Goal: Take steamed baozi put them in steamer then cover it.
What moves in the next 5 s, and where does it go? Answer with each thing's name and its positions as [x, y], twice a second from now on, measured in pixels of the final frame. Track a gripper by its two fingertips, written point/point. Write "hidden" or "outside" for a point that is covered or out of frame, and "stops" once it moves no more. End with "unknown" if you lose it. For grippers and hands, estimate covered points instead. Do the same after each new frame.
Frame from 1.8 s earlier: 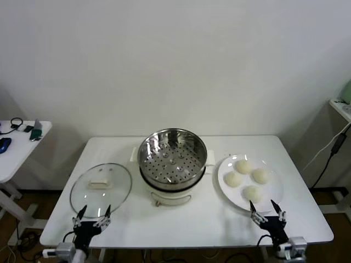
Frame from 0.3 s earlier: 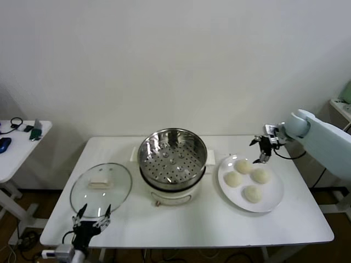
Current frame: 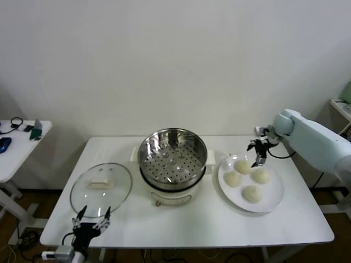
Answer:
white baozi: [243, 167] [243, 167] [243, 166] [240, 154] [220, 133] [191, 132] [180, 142] [175, 146] stops
robot's right gripper: [246, 153]/[250, 169] [244, 159]/[248, 174] [242, 159]/[245, 173] [241, 148]/[245, 161] [208, 115]/[219, 128] [176, 135]/[192, 142] [169, 144]/[184, 148] [166, 142]/[181, 147] [171, 134]/[189, 142] [222, 119]/[233, 136] [244, 154]/[249, 173]

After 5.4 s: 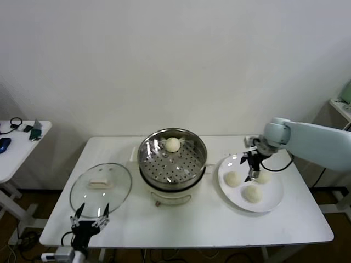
white baozi: [233, 179] [233, 179] [232, 179] [232, 171] [219, 140] [183, 130] [162, 144] [157, 159] stops
robot's right gripper: [240, 165]/[243, 183] [232, 169]/[235, 186] [230, 171]/[233, 186] [230, 167]/[233, 180] [221, 126]/[225, 140] [171, 121]/[175, 136] [157, 145]/[161, 159] [154, 153]/[158, 167] [161, 140]/[167, 158] [216, 132]/[223, 150] [246, 166]/[254, 185]

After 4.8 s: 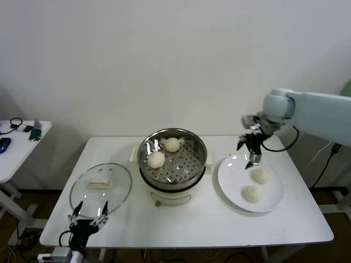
white baozi: [253, 193] [253, 193] [253, 193] [252, 193] [251, 186] [238, 160] [207, 143] [175, 164] [172, 172] [171, 175] [171, 175]
robot's right gripper: [240, 154]/[247, 173] [250, 177]/[257, 196] [250, 183]/[256, 201] [250, 185]/[255, 201] [249, 182]/[255, 197] [236, 147]/[246, 161] [188, 135]/[205, 145] [164, 164]/[183, 167] [162, 174]/[180, 177] [164, 165]/[186, 170] [220, 134]/[236, 149]

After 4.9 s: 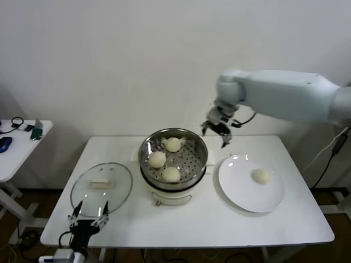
white baozi: [261, 176] [261, 176] [261, 176] [261, 176] [260, 175] [257, 166] [235, 136] [209, 139] [188, 153] [188, 160] [188, 160]
robot's right gripper: [207, 136]/[224, 150] [250, 145]/[261, 162] [258, 158]/[267, 174] [260, 166]/[267, 182] [259, 168]/[264, 182] [257, 162]/[262, 174] [237, 129]/[243, 142] [194, 126]/[200, 140] [186, 146]/[191, 159] [186, 154]/[192, 166] [183, 146]/[191, 163]

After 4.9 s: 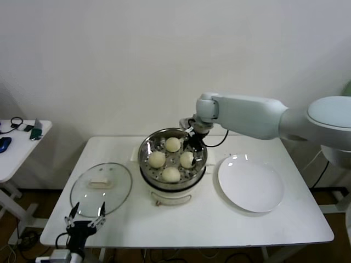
robot's left gripper: [78, 203]/[103, 202] [79, 200]/[104, 200] [77, 195]/[102, 196] [76, 188]/[102, 190] [75, 185]/[101, 189] [74, 176]/[96, 186] [81, 179]/[92, 191] [90, 178]/[96, 189] [92, 173]/[97, 185] [93, 170]/[97, 182] [95, 173]/[97, 179]
robot's right gripper: [184, 149]/[192, 166] [181, 121]/[182, 140] [206, 87]/[194, 103] [258, 104]/[240, 113] [288, 149]/[267, 153] [290, 189]/[267, 190] [282, 207]/[259, 206] [278, 213]/[254, 212] [283, 212]/[259, 210] stops

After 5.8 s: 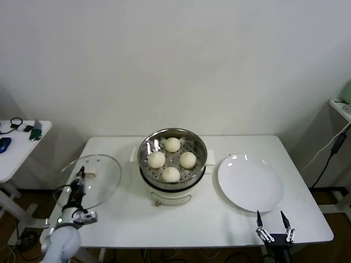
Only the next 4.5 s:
glass lid with cream handle: [88, 182] [110, 164] [132, 146] [165, 146] [172, 150] [173, 155] stops
robot's left gripper: [86, 169]/[87, 170] [71, 142]/[72, 144] [118, 130]/[118, 131] [157, 128]/[157, 129] [170, 130]/[170, 132] [169, 136]/[169, 137] [169, 138]/[169, 139] [167, 139]/[167, 140] [167, 134]/[168, 142] [166, 134]/[172, 149]

